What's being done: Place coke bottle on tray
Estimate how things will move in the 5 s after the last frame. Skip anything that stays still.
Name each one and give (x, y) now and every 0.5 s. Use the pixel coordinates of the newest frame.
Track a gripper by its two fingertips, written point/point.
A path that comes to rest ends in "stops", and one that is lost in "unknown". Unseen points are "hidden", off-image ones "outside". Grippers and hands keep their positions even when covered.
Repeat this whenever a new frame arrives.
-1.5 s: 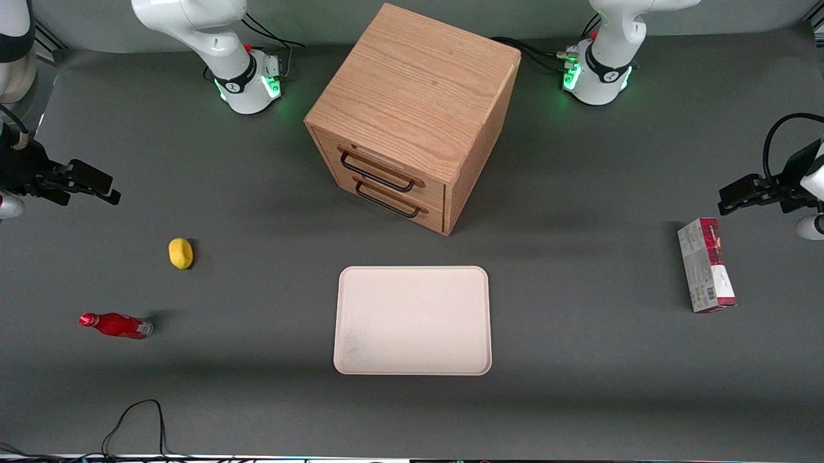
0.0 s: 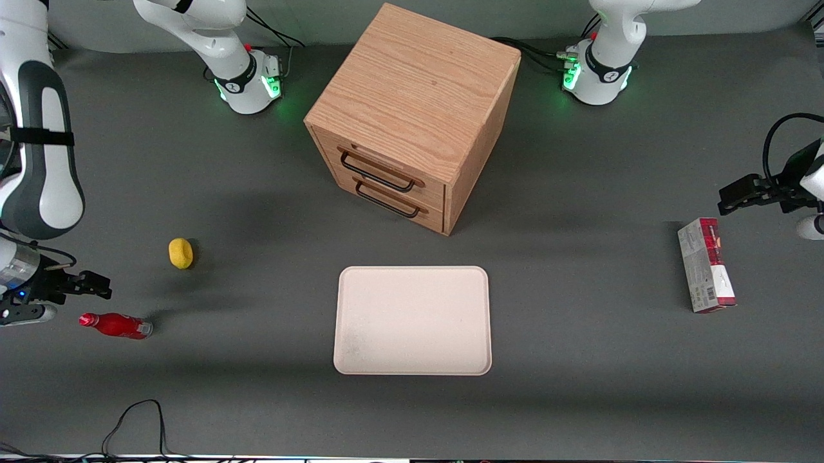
red coke bottle: (117, 325) (117, 325) (117, 325) (118, 326) (110, 310) (149, 281) (218, 297) (286, 313) (341, 327) (344, 336) (342, 334)
gripper: (67, 301)/(109, 296) (71, 314)/(111, 309) (86, 320)/(114, 316) (94, 323)/(107, 322) (78, 309)/(91, 308) (116, 274)/(131, 277) (234, 258)/(249, 262) (317, 299)/(331, 301) (322, 321)/(335, 322) (329, 329)/(342, 330) (316, 332)/(349, 335)

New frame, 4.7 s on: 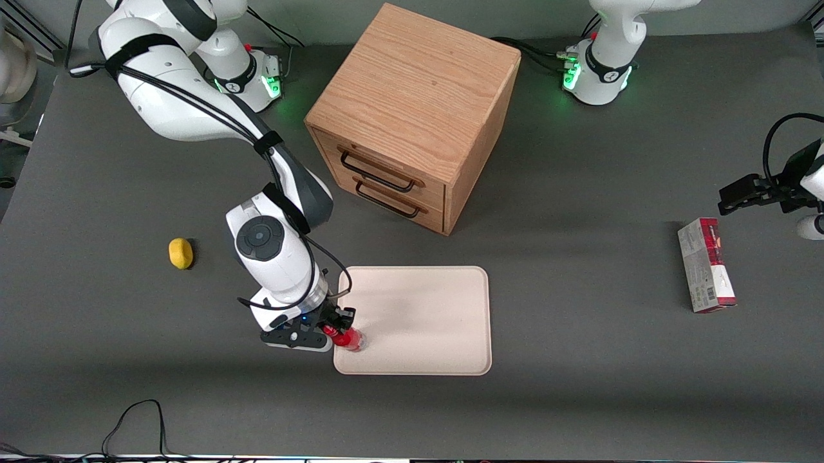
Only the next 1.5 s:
gripper: (329, 330)/(343, 331) (310, 330)/(350, 334) (215, 280)/(261, 284) (114, 206)/(163, 207)

